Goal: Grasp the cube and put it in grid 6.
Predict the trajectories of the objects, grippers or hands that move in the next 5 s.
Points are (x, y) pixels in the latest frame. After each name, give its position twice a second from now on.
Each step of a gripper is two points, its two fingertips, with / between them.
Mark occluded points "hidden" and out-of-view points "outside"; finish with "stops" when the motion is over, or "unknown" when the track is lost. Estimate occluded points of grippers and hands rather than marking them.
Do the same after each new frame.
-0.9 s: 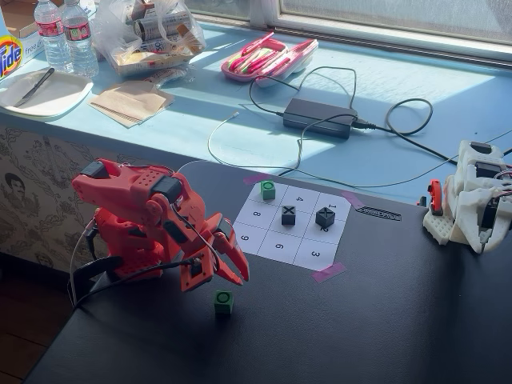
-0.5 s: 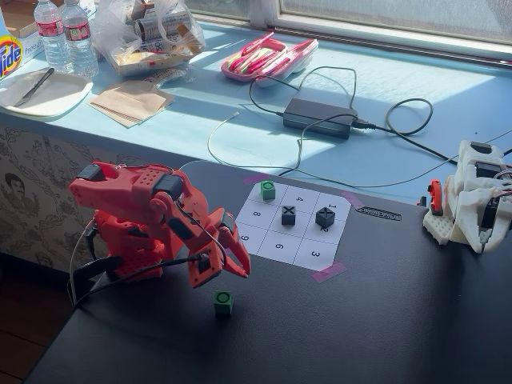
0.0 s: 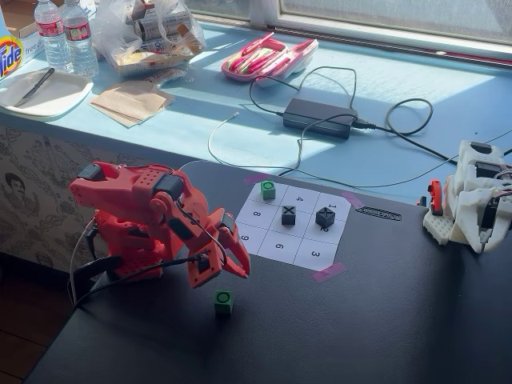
green cube with O mark: (223, 302) (223, 302) (223, 302) (223, 302) (223, 302) (223, 302) (223, 302) (223, 302) (224, 291) (257, 254) (272, 233)
left gripper: (246, 278)/(249, 274) (246, 278)/(249, 274) (246, 278)/(249, 274) (250, 278)/(252, 274) (241, 267)/(244, 263) (212, 270)/(239, 266) (207, 297)/(238, 291) (210, 308)/(236, 304) (218, 299)/(234, 297) (253, 261)/(269, 253) (268, 244)/(282, 232)

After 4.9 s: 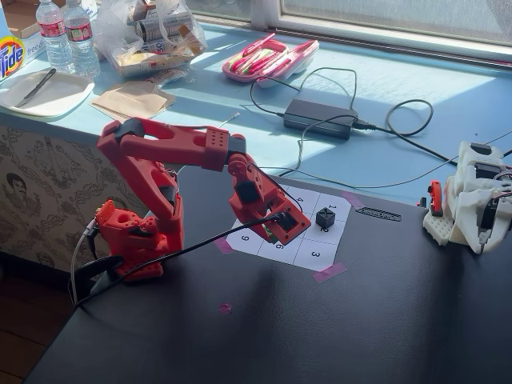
green cube with O mark: (272, 231) (272, 242) (281, 247) (287, 250) stops
left gripper: (268, 242)/(282, 230) (267, 251)/(282, 241) (274, 250)/(294, 234) (278, 246)/(301, 228) (272, 248)/(291, 234) (251, 282)/(257, 278) (244, 285)/(258, 278) stops

